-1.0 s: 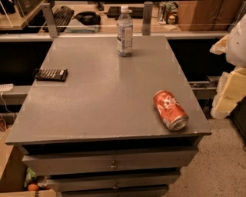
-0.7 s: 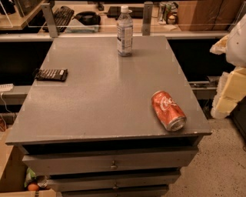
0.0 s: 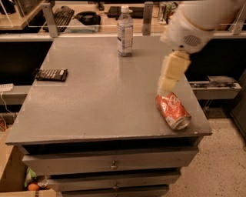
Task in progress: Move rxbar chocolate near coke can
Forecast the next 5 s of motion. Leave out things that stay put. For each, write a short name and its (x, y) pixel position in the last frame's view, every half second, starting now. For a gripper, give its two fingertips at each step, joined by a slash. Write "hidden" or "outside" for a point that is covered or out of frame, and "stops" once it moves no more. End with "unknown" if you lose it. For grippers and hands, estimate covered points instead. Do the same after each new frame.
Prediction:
black rxbar chocolate bar: (51, 75) (51, 75) (51, 75) (51, 75) (51, 75) (51, 75) (51, 75) (50, 77) (48, 78) (53, 76) (66, 73)
robot gripper: (163, 93)/(162, 39) (128, 83)/(133, 34) (110, 80)/(117, 33) (84, 76)/(94, 34) (67, 78)/(78, 38) (54, 83)/(65, 45) (41, 88)/(52, 51) (42, 86)/(49, 63) (43, 84)/(46, 75) (48, 82)/(51, 73) (60, 78)/(63, 70)

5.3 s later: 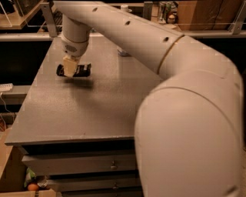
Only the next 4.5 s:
black rxbar chocolate bar: (74, 70) (94, 70) (113, 70) (126, 79) (133, 87) (137, 89) (142, 88) stops
robot gripper: (69, 76)/(71, 67) (89, 76)/(91, 67) (108, 77)/(110, 67) (121, 86)/(123, 76) (127, 92)/(129, 83) (132, 95)/(133, 86) (136, 95)/(138, 85) (134, 99)/(140, 68) (141, 96)/(149, 56) (165, 74)/(172, 41)

